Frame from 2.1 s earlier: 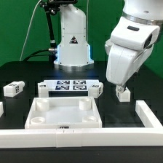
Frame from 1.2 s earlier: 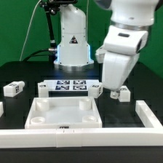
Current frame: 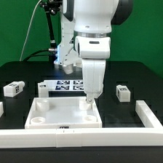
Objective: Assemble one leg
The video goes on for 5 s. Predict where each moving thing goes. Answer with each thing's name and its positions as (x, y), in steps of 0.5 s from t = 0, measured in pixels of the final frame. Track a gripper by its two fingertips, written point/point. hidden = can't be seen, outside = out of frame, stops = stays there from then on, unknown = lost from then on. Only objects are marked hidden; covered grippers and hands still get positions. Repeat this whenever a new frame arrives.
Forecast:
white square tabletop: (64, 114) (64, 114) (64, 114) (64, 114) (63, 115) (75, 116) (96, 115) (106, 115) (108, 115) (110, 116) (111, 116)
gripper: (90, 101)/(88, 91) (73, 103)/(72, 92) (70, 111)/(70, 99) (70, 108)/(70, 101) (70, 105)/(70, 104) (75, 105)/(75, 104) (98, 105)/(98, 104) (111, 105)/(111, 103) (111, 105)/(111, 103) (112, 110)/(109, 98) (112, 110)/(109, 98)

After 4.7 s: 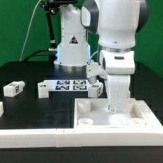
gripper: (112, 110)/(109, 98) (113, 105)/(111, 94) (112, 91)/(112, 82) (108, 91)/(119, 84) (111, 89)/(131, 86) (112, 89)/(133, 86) (113, 87)/(134, 85) (111, 87)/(131, 85) (111, 91)/(131, 88) (111, 93)/(131, 91) (117, 93)/(126, 92)

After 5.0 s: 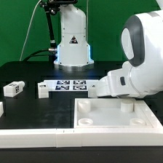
white table leg with tags: (123, 93) (125, 91) (126, 72) (128, 75) (130, 77) (132, 79) (133, 78) (137, 83) (141, 93) (143, 101) (144, 101)
gripper: (117, 93)/(126, 92) (118, 89)/(126, 88) (119, 72)/(128, 71) (121, 75)/(130, 74) (122, 79)/(132, 78) (125, 80)/(135, 79) (127, 80)/(138, 78) (129, 84)/(139, 82) (134, 98)/(146, 96) (136, 102)/(147, 100) (137, 103)/(148, 101)

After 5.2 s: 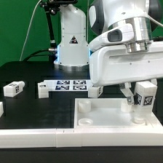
white table leg with tags: (144, 102) (142, 106) (141, 107) (140, 107) (139, 106) stops
gripper: (135, 104)/(146, 102) (134, 109)/(145, 107) (133, 110)/(144, 108) (126, 111)/(151, 107) (126, 106)/(151, 102) (128, 96)/(153, 92) (128, 96)/(153, 92) (125, 96)/(152, 92) (124, 98)/(150, 93) (128, 100)/(146, 96) (131, 99)/(144, 97)

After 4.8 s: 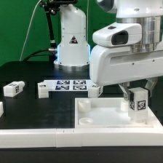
gripper: (132, 99)/(143, 97) (131, 99)/(145, 98) (134, 97)/(146, 100) (135, 97)/(145, 101) (130, 96)/(155, 102) (126, 99)/(157, 100) (129, 102)/(156, 96) (135, 100)/(147, 98) (132, 100)/(146, 99) (130, 99)/(144, 101) (134, 98)/(143, 102)

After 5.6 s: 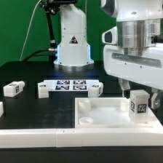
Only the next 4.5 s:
gripper: (130, 98)/(151, 105) (127, 98)/(158, 101) (126, 101)/(156, 98) (128, 102)/(154, 97) (133, 101)/(146, 99) (131, 100)/(146, 100) (133, 98)/(145, 102) (135, 98)/(142, 103) (134, 96)/(147, 105) (127, 97)/(154, 103)

